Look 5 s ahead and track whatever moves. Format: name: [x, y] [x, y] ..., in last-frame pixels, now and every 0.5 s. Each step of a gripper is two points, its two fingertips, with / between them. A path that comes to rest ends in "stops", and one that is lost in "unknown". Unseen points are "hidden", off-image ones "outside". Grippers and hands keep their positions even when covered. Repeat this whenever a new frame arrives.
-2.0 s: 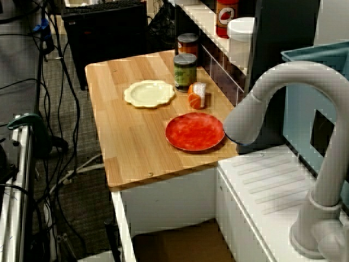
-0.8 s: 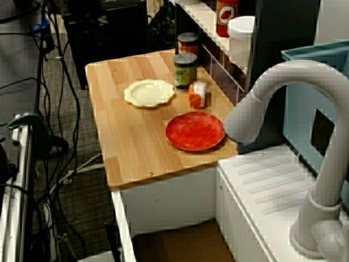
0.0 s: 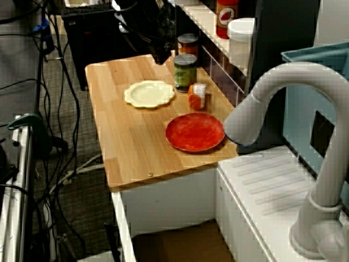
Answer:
black robot gripper: [140, 54]/[160, 64] [140, 53]/[160, 63] [146, 60]/[170, 71] [169, 84]/[195, 94] [178, 83]/[205, 93] [176, 85]/[202, 95] [178, 87]/[204, 96] [180, 89]/[206, 97] [177, 90]/[203, 99] stops

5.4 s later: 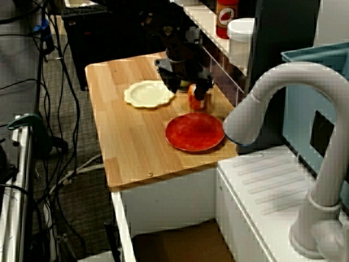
salmon sushi piece: [197, 96] [197, 96] [197, 96] [199, 96] [201, 95] [201, 95] [197, 95] [190, 95] [180, 76] [164, 76] [151, 76]
black robot gripper: [173, 92]/[200, 100] [175, 93]/[201, 99] [177, 94]/[203, 99] [185, 95]/[212, 100] [188, 92]/[214, 98] [188, 91]/[212, 97] [186, 93]/[208, 98] [180, 93]/[201, 98] [170, 76]/[191, 81] [155, 75]/[175, 80] [142, 74]/[162, 79]

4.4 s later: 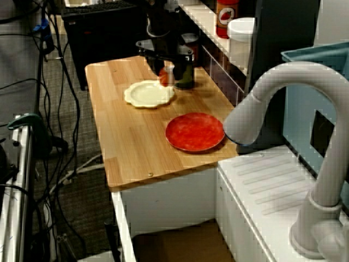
salmon sushi piece: [167, 76] [154, 76] [144, 76] [141, 87] [148, 89] stops
black robot gripper: [158, 75]/[178, 80] [145, 74]/[164, 79] [136, 74]/[154, 80] [133, 75]/[156, 80] [133, 71]/[156, 76] [136, 63]/[158, 69] [138, 63]/[159, 70] [138, 64]/[158, 73] [150, 67]/[169, 76] [165, 69]/[183, 78] [174, 74]/[193, 83]

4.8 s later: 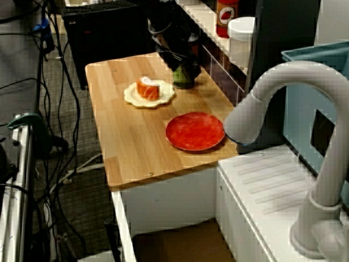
green can: [183, 70] [183, 69] [184, 69] [184, 68] [185, 67] [186, 65] [186, 65] [186, 65] [187, 64] stops
black robot gripper: [173, 71]/[192, 80] [175, 78]/[194, 88] [177, 86]/[196, 96] [177, 87]/[196, 97] [176, 84]/[194, 94] [174, 82]/[193, 90] [166, 78]/[185, 86] [161, 76]/[180, 84] [162, 73]/[181, 80] [164, 69]/[184, 75] [165, 67]/[185, 73]

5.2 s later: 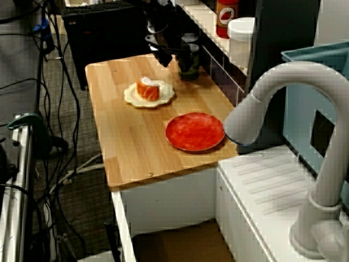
black robot gripper: [165, 67]/[185, 73] [165, 66]/[185, 72] [162, 71]/[182, 77] [156, 65]/[174, 72] [150, 60]/[166, 66] [151, 54]/[160, 60] [165, 62]/[158, 67] [166, 57]/[152, 66] [164, 65]/[149, 74] [163, 73]/[146, 83] [161, 74]/[144, 86]

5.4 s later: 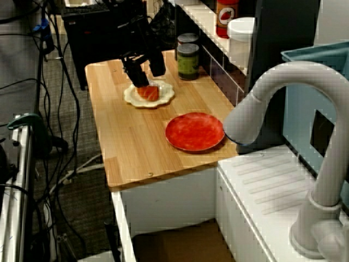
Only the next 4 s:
salmon sushi piece: [148, 89] [148, 89] [150, 89] [152, 87] [159, 82] [168, 75] [178, 77] [184, 89] [185, 96]
black robot gripper: [160, 75]/[142, 87] [157, 78]/[140, 90] [156, 79]/[141, 92] [156, 80]/[142, 93] [161, 75]/[149, 88] [169, 68]/[157, 81] [179, 70]/[168, 82] [185, 82]/[173, 95] [186, 88]/[174, 102]

